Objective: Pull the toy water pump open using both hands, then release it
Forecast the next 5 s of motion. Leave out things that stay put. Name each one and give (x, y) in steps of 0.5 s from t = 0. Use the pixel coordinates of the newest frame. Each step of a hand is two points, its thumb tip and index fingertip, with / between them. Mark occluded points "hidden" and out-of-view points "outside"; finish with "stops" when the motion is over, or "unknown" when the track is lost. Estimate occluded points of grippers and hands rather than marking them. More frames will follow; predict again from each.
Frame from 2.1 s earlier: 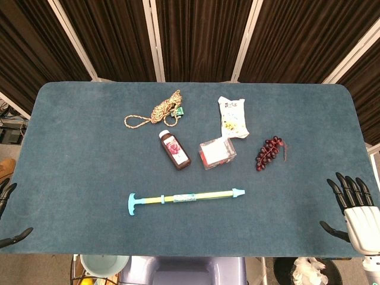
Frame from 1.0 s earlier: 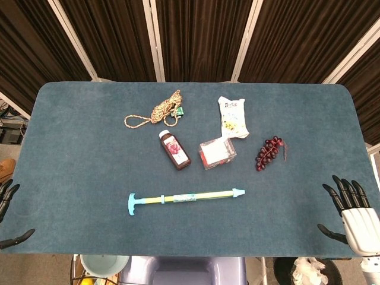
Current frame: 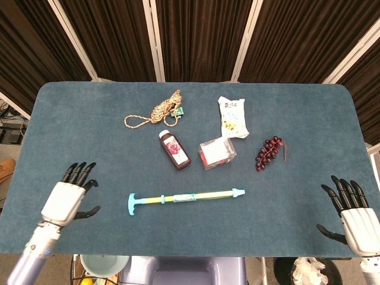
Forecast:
blue and yellow toy water pump: (186, 198) (186, 198) (186, 198) (186, 198) (185, 190) (186, 187) (193, 196) (200, 201) (204, 203) (209, 203) (211, 203)
left robot hand: (99, 207)/(97, 185) (126, 205)/(124, 186) (141, 204)/(140, 186) (148, 205)/(147, 188) (149, 205)/(149, 191) (154, 207)/(154, 195) (161, 215)/(162, 202) (165, 219)/(167, 205) (168, 219)/(170, 205) (170, 219)/(173, 205) (172, 219)/(174, 205)
right robot hand: (317, 225)/(322, 185) (317, 224)/(322, 184) (316, 223)/(322, 183) (316, 223)/(321, 183) (316, 223)/(322, 183) (315, 223)/(321, 183) (315, 223)/(320, 183) (304, 216)/(309, 180) (287, 206)/(291, 176) (270, 198)/(273, 176) (264, 196)/(267, 179)

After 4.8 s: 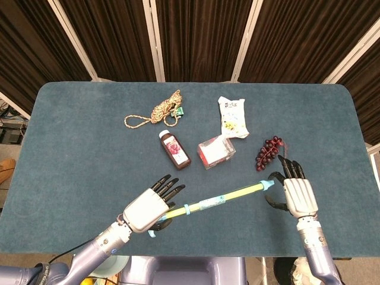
blue and yellow toy water pump: (211, 203) (211, 203) (212, 204) (212, 204) (213, 205) (215, 204) (218, 200) (222, 195) (223, 193) (230, 188) (227, 186)
left robot hand: (172, 219)/(174, 205) (172, 219)/(175, 205) (173, 219)/(175, 205) (174, 219)/(176, 205) (174, 219)/(177, 205) (173, 218)/(176, 204) (167, 219)/(170, 205) (154, 218)/(156, 204) (144, 218)/(145, 204) (133, 223)/(148, 189) (113, 217)/(123, 175)
right robot hand: (265, 195)/(268, 178) (262, 198)/(266, 181) (258, 198)/(261, 180) (253, 201)/(256, 184) (253, 201)/(256, 186) (258, 197)/(261, 185) (275, 189)/(279, 177) (295, 181)/(300, 169) (306, 178)/(311, 166) (311, 185)/(322, 156) (308, 194)/(317, 161)

